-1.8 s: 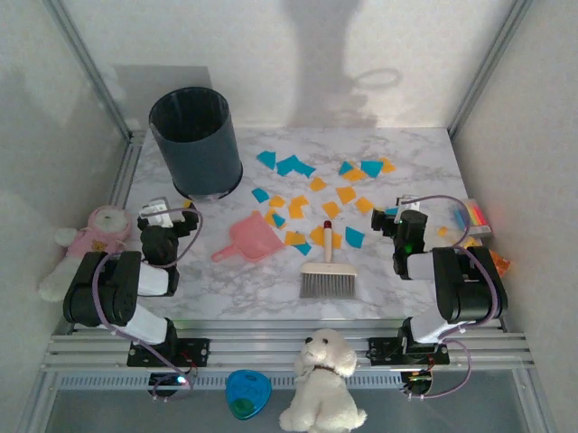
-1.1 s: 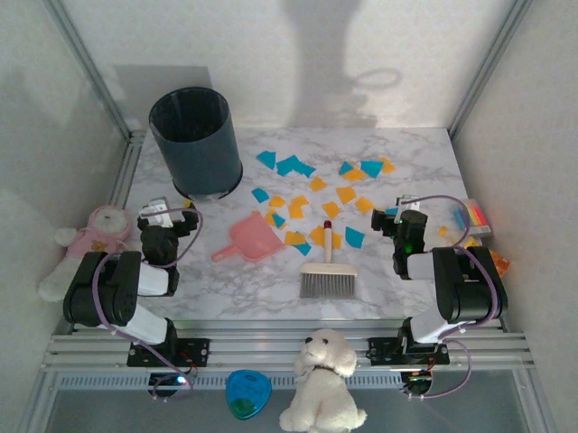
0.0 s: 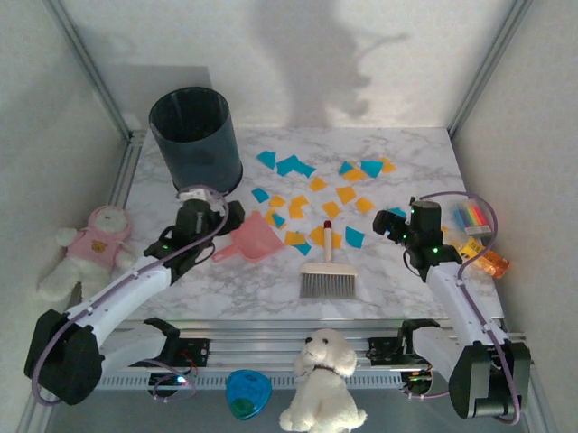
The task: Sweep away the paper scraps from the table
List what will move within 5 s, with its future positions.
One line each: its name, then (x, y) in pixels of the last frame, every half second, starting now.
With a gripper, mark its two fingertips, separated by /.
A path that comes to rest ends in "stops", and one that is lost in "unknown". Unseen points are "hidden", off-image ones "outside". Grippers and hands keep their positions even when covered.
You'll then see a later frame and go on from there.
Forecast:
beige hand brush: (328, 269) (328, 269) (328, 269) (328, 269) (328, 269) (324, 266) (315, 253) (307, 237) (310, 235) (314, 236) (315, 237)
robot's left gripper: (208, 216)/(235, 205) (290, 226)/(316, 226) (320, 240)/(337, 243) (321, 246)/(334, 248) (322, 250)/(333, 252) (324, 250)/(330, 251) (324, 228)/(329, 231) (313, 214)/(317, 218) (323, 217)/(326, 221) (327, 217)/(331, 222) (328, 217)/(331, 222)
robot's right gripper: (382, 218)/(411, 230) (381, 230)/(410, 242) (383, 233)/(413, 245) (385, 234)/(415, 247) (385, 235)/(416, 247) (385, 236)/(416, 248) (379, 228)/(408, 240) (362, 213)/(385, 224) (347, 200)/(360, 208) (333, 205)/(342, 210) (324, 207)/(331, 211)

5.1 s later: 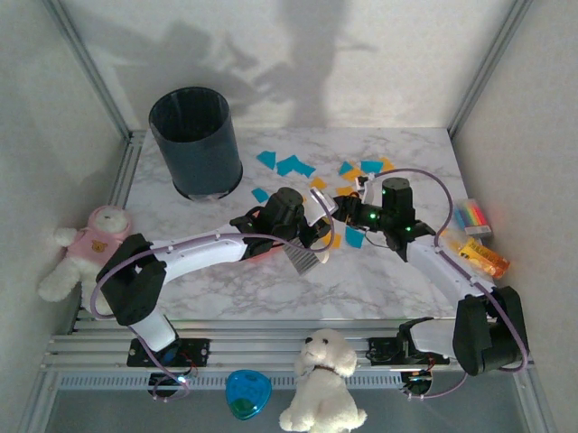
beige hand brush: (315, 237) (316, 238) (322, 234) (337, 234) (348, 234) (351, 236) (354, 237) (357, 239) (358, 239) (361, 239) (367, 241)
pink dustpan: (252, 239) (252, 239) (252, 239) (252, 239) (252, 239) (252, 239) (252, 239) (250, 236) (254, 233) (273, 227) (297, 236)
robot's left gripper: (328, 217)/(331, 222) (327, 218)/(331, 223) (316, 209)/(326, 223) (247, 188)/(268, 198) (221, 215)/(244, 228) (218, 231)/(238, 246) (217, 241)/(234, 255) (224, 252)/(231, 258) (226, 251)/(231, 255) (248, 243)/(253, 248) (273, 247)/(277, 253)
robot's right gripper: (323, 206)/(330, 210) (323, 207)/(327, 209) (334, 205)/(338, 207) (345, 205)/(350, 207) (355, 206)/(361, 208) (358, 208)/(364, 210) (361, 209)/(368, 211) (364, 210)/(370, 213) (365, 210)/(371, 212) (370, 210)/(376, 212) (378, 213)/(385, 215)

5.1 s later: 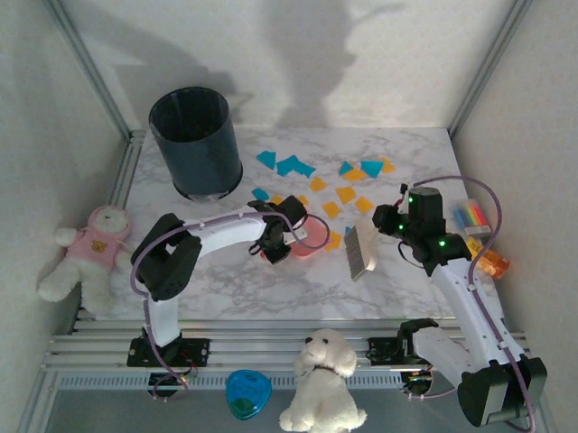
beige hand brush: (368, 242) (368, 243) (368, 243) (368, 243) (368, 243) (368, 243) (364, 240) (353, 234) (350, 233) (358, 236) (357, 235)
pink dustpan: (302, 238) (304, 241) (303, 242) (303, 241) (303, 240) (302, 237) (300, 229) (295, 219) (290, 234) (287, 255) (288, 255)
robot's left gripper: (274, 249)/(278, 255) (271, 249)/(282, 264) (273, 249)/(284, 263) (277, 253)/(285, 262) (279, 256)/(284, 261) (275, 253)/(279, 258) (276, 242)/(280, 248) (265, 230)/(269, 236) (258, 247)/(261, 254) (258, 260)/(260, 267) (258, 261)/(260, 268)
robot's right gripper: (378, 213)/(385, 215) (378, 214)/(385, 216) (378, 214)/(385, 216) (378, 214)/(385, 216) (378, 214)/(385, 216) (378, 214)/(385, 217) (378, 214)/(385, 217) (365, 205)/(371, 207) (357, 205)/(362, 207) (368, 209)/(374, 211) (361, 204)/(367, 206)

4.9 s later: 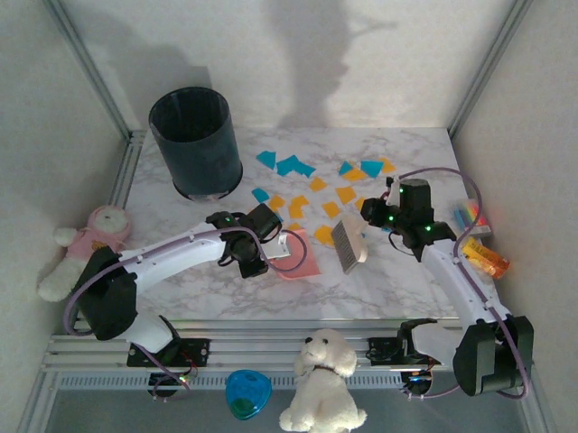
beige hand brush: (358, 235) (353, 233) (353, 231) (367, 229) (382, 228) (393, 226) (388, 226) (380, 226) (370, 229) (360, 231) (347, 231)
pink dustpan: (288, 255) (288, 255) (289, 255) (294, 254) (300, 253) (304, 253) (306, 252) (309, 252) stops
orange paper scrap: (323, 235) (324, 235) (325, 236) (331, 238) (337, 240) (341, 241) (341, 241) (341, 241) (336, 242) (331, 243) (321, 247)
orange paper scrap: (335, 240) hidden hidden hidden hidden (352, 248) (352, 248) (352, 248) (347, 253) (341, 259) (334, 262)
blue paper scrap: (354, 237) (355, 237) (356, 237) (359, 237) (362, 237) (365, 237) (365, 237) (365, 237) (357, 242) (350, 246) (335, 248)
robot's left gripper: (258, 260)/(260, 267) (257, 261)/(259, 268) (258, 261)/(260, 268) (264, 259)/(266, 266) (272, 255)/(274, 261) (275, 255)/(277, 262) (277, 254)/(279, 261) stops
robot's right gripper: (364, 207)/(370, 208) (353, 201)/(359, 203) (362, 207)/(368, 209) (368, 207)/(374, 209) (383, 201)/(390, 202) (393, 202)/(401, 202) (387, 202)/(395, 202) (377, 204)/(384, 203) (360, 210)/(367, 208) (350, 212)/(357, 210) (343, 211)/(350, 209)

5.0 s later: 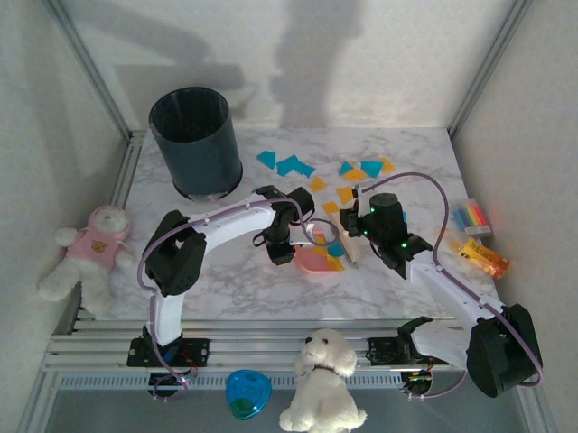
beige hand brush: (347, 231) (344, 235) (349, 234) (345, 234) (343, 234) (354, 232) (384, 223) (401, 214) (408, 213) (402, 226) (401, 232)
orange paper scrap: (321, 247) (309, 252) (309, 252) (307, 252) (305, 253) (306, 253) (307, 252) (310, 252) stops
orange paper scrap: (334, 262) (325, 262) (325, 262) (324, 263) (322, 263) (323, 263) (324, 263) (328, 262) stops
blue paper scrap: (335, 248) (324, 249) (325, 249) (323, 249) (321, 251) (322, 251) (323, 251) (327, 249) stops
large blue paper scrap: (395, 217) (395, 217) hidden (395, 217) (395, 217) hidden (394, 218) (393, 219) (389, 221) (379, 231) (374, 238)
robot's right gripper: (343, 211)/(350, 209) (343, 210)/(350, 210) (352, 209)/(359, 209) (345, 210)/(352, 210) (341, 212)/(348, 211) (353, 208)/(360, 208) (391, 198)/(399, 200) (412, 187)/(419, 190) (421, 189)/(427, 193) (417, 202)/(423, 205) (402, 210)/(409, 213)

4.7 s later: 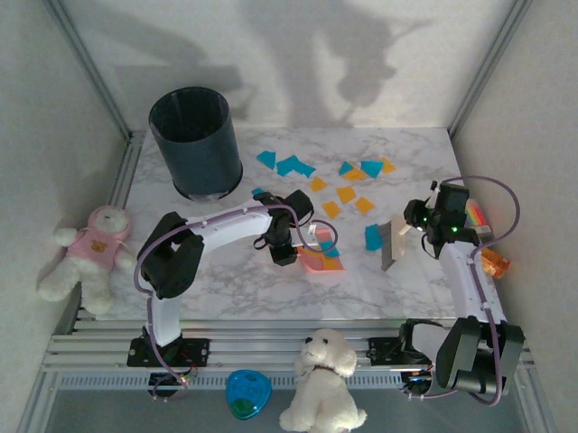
beige hand brush: (399, 233) (402, 232) (404, 231) (406, 230) (393, 230) (380, 229) (372, 229) (372, 229) (371, 229) (369, 229) (362, 231)
pink dustpan: (314, 250) (319, 249) (324, 247) (329, 246) stops
orange paper scrap: (312, 252) (316, 250) (321, 249) (326, 247) (325, 248) stops
orange paper scrap: (330, 262) (334, 260) (339, 259) (343, 258) (342, 259) (341, 259) (339, 260) (337, 260) (334, 260) stops
blue paper scrap: (329, 249) (333, 248) (338, 247) (342, 245) (342, 246) (341, 247) (340, 248) (338, 249) stops
large blue paper scrap: (375, 237) (374, 239) (372, 241) (371, 243) (365, 244) (358, 245) (352, 246) (348, 247) (343, 249) (340, 250) (338, 250)
robot's left gripper: (286, 254)/(288, 261) (290, 252)/(292, 258) (294, 251)/(296, 257) (299, 249)/(301, 255) stops
robot's right gripper: (411, 208)/(417, 212) (401, 207)/(408, 209) (410, 207)/(417, 209) (409, 205)/(417, 207) (396, 202)/(404, 203) (377, 205)/(385, 205) (365, 207)/(372, 206) (365, 206)/(372, 205) (375, 206)/(383, 206) (367, 205)/(374, 205) (361, 206)/(368, 206)

